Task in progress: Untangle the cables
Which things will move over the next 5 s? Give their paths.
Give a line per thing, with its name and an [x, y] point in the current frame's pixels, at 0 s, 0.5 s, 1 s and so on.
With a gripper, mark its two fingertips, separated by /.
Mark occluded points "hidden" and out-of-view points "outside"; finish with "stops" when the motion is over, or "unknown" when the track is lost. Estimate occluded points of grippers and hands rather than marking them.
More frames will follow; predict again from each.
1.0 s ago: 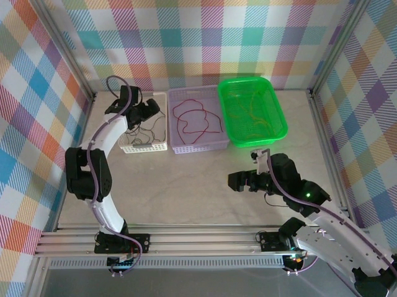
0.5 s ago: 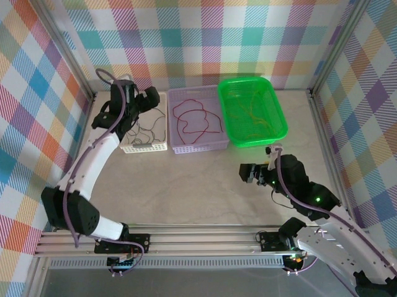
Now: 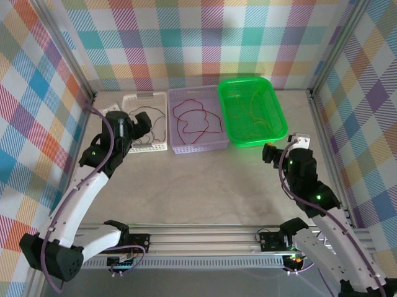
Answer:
robot's left gripper: [120, 127]/[143, 117] [122, 139]/[146, 131] [123, 141]/[147, 134] [123, 147]/[147, 139] [123, 159]/[147, 153] [118, 160]/[141, 153] [117, 149]/[139, 144] [122, 149]/[143, 146] stops
robot's right gripper: [270, 144]/[296, 147] [279, 139]/[303, 145] [278, 144]/[300, 149] [270, 143]/[291, 146] [264, 142]/[284, 143] stops

